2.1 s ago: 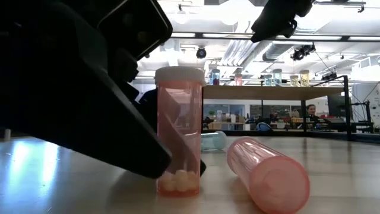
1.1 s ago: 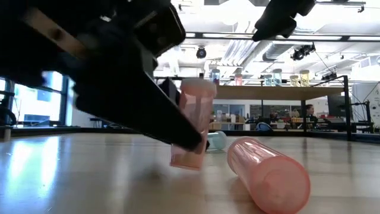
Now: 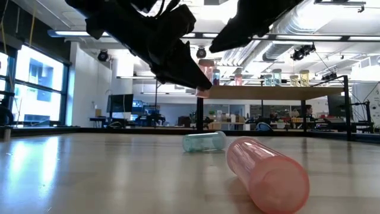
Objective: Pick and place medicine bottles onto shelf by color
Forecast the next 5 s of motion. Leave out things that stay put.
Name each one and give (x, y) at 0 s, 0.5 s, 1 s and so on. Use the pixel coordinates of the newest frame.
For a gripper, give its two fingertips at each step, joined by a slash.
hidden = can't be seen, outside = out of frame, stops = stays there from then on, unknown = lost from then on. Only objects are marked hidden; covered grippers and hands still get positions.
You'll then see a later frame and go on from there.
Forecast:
pink medicine bottle with pills: (205, 78) (207, 74) (208, 71) (209, 70) (212, 60) (228, 32) (238, 30) (241, 49) (243, 69) (244, 77) (246, 78)
robot's left gripper: (207, 89)/(209, 87) (208, 85)/(210, 85) (211, 80)/(213, 80) (211, 80)/(214, 80) (209, 80)/(215, 80) (202, 72)/(207, 72) (197, 73)/(201, 74) (196, 75)/(200, 75) stops
robot's right gripper: (211, 45)/(209, 50) (204, 57)/(203, 61) (204, 55)/(203, 60) (204, 56)/(203, 59) (205, 53)/(205, 56) (225, 21)/(226, 23) (244, 12)/(247, 14) (239, 55)/(243, 56) (239, 72)/(243, 73) (240, 73)/(244, 74) (240, 74)/(247, 75)

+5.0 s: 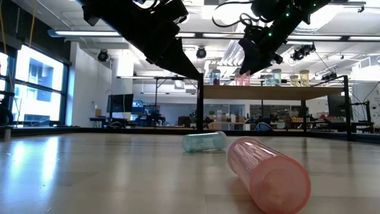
robot's right gripper: (240, 74)/(247, 75) (243, 58)/(249, 61) (256, 52)/(258, 58) (293, 52)/(291, 59) (373, 44)/(359, 57) outside outside outside outside outside outside

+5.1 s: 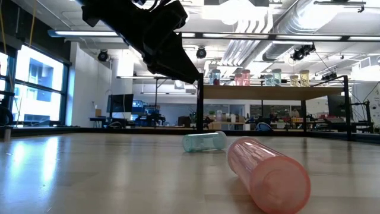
yellow medicine bottle: hidden (310, 31) (300, 21) (297, 18) (319, 47) (320, 61) (318, 64) (315, 68) (314, 71) (314, 72) (314, 74)
robot's left gripper: (194, 81)/(198, 78) (194, 79)/(198, 76) (198, 73)/(200, 71) (199, 71)/(201, 70) (199, 71)/(201, 70) (199, 71)/(201, 70) (199, 71)/(201, 70) (199, 72)/(200, 71) (196, 76)/(197, 75) stops
robot's right gripper: outside (338, 29)/(328, 30) (299, 9)/(297, 9) (300, 11)/(303, 12) (317, 42)/(322, 42) (317, 56)/(321, 55) (310, 62)/(315, 62) (311, 62)/(316, 62) (309, 69)/(314, 69) stops

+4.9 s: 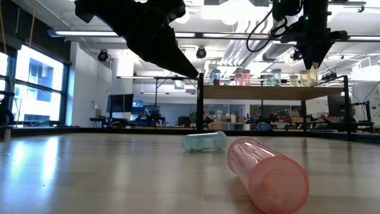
yellow medicine bottle: (313, 73) (317, 77) (321, 80) (325, 83) stops
robot's right gripper: (309, 70)/(315, 69) (308, 74)/(314, 73) (309, 75)/(318, 73) (314, 73)/(324, 72) (317, 65)/(328, 64) (331, 75)/(342, 71) (327, 89)/(338, 86) (318, 88)/(329, 86) (316, 86)/(328, 84) stops

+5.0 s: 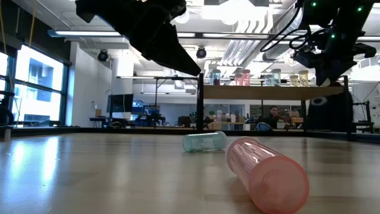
yellow medicine bottle: (324, 83) (322, 79) (318, 65) (294, 42) (275, 26) (267, 42) (261, 43) stops
robot's left gripper: (198, 73)/(199, 73) (198, 73)/(199, 73) (198, 73)/(199, 72) (215, 49)/(216, 42) (222, 42)/(223, 29) (222, 41)/(223, 22) (246, 44)/(248, 24) (250, 57)/(252, 37) (250, 55)/(252, 38) (251, 50)/(251, 41) (250, 50)/(251, 41)
robot's right gripper: (319, 85)/(326, 84) (322, 80)/(329, 79) (321, 63)/(327, 64) (302, 38)/(303, 45) (290, 19)/(285, 30) (282, 36)/(276, 47) (276, 36)/(270, 46) (279, 38)/(273, 48) (277, 37)/(271, 47) (278, 37)/(272, 47) (276, 39)/(267, 53)

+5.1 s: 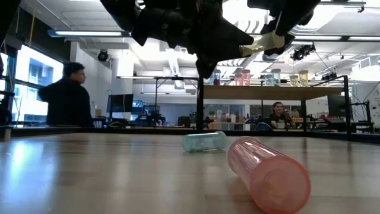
yellow medicine bottle: (262, 45) (267, 24) (258, 1) hidden hidden hidden hidden hidden hidden (297, 14) (299, 21)
robot's left gripper: (250, 50)/(251, 42) (257, 34)/(259, 26) (256, 1)/outside outside outside outside outside outside (236, 13)/(245, 6) (225, 7)/(232, 2) outside
robot's right gripper: (275, 37)/(265, 54) outside/(259, 17) outside outside outside outside outside outside outside (297, 10)/(300, 13) (303, 22)/(306, 24)

